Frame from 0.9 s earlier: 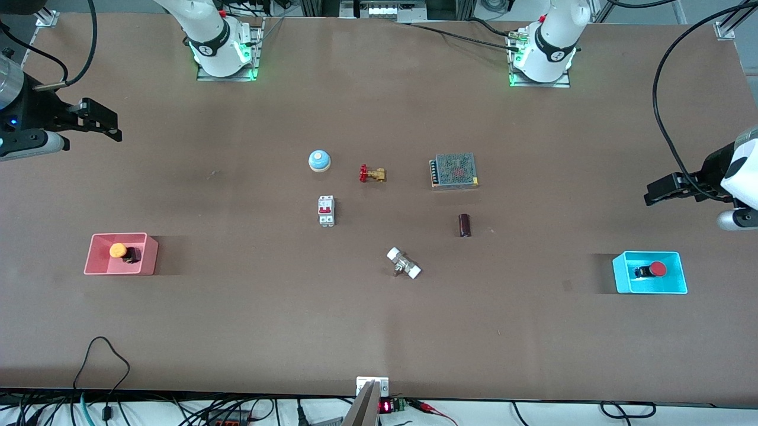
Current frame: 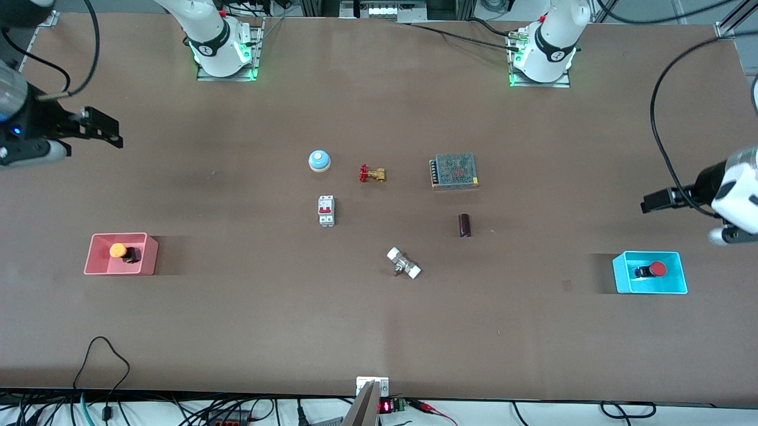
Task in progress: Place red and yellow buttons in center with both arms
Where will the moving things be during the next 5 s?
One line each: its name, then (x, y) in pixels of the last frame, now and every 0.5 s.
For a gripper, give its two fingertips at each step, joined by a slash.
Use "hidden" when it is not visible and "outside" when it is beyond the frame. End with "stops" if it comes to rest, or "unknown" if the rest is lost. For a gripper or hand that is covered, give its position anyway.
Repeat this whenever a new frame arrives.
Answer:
red push button: (650, 270) (650, 270) (650, 270) (650, 270) (650, 270) (650, 270) (650, 270) (650, 270) (650, 270) (662, 269) (666, 252)
robot's left gripper: (644, 209)/(687, 205) (662, 250)/(697, 245) (649, 277)/(684, 273) (641, 279)/(674, 276) (637, 274)/(670, 275) (633, 271)/(665, 273) (630, 269)/(661, 271) (633, 266)/(654, 267) (634, 266)/(648, 267) (642, 268)/(657, 269) (662, 242)/(677, 243)
robot's right gripper: (71, 152)/(118, 144) (89, 187)/(134, 179) (61, 219)/(105, 215) (71, 235)/(111, 233) (75, 245)/(114, 241) (94, 245)/(130, 241) (97, 248)/(132, 242) (99, 252)/(134, 245) (98, 254)/(133, 247) (100, 257)/(134, 250) (105, 257)/(133, 252)

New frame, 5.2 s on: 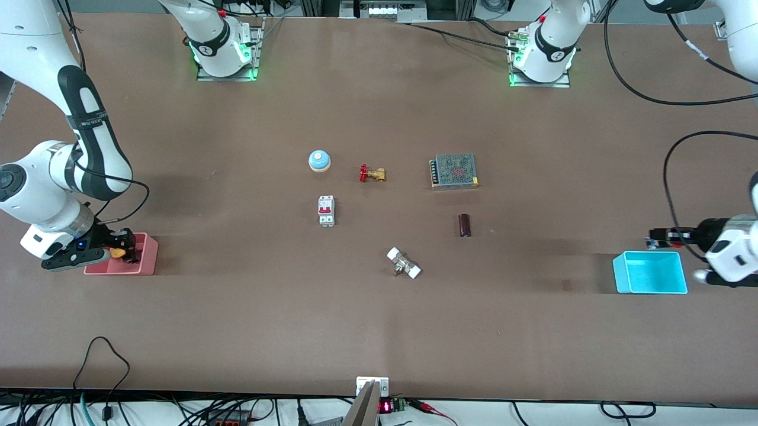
yellow push button: (124, 252) (123, 253) (115, 246) (129, 223) (223, 230) (241, 234) (246, 238) stops
red push button: (663, 240) (615, 236) (586, 228) (567, 221) stops
robot's left gripper: (649, 235)/(664, 236) (600, 230)/(614, 230) (571, 224)/(584, 224) (553, 217)/(566, 217) (550, 215)/(566, 215) (559, 220)/(589, 220) (586, 222)/(620, 223) (629, 209)/(671, 210) (638, 203)/(681, 200) (636, 203)/(679, 201) (646, 196)/(691, 194)
robot's right gripper: (108, 257)/(132, 252) (115, 257)/(129, 254) (104, 253)/(118, 249) (120, 221)/(135, 217) (220, 233)/(233, 232) (233, 237)/(246, 236) (238, 241)/(250, 240) (238, 241)/(251, 240) (236, 242)/(254, 240) (220, 248)/(250, 245) (118, 192)/(163, 191)

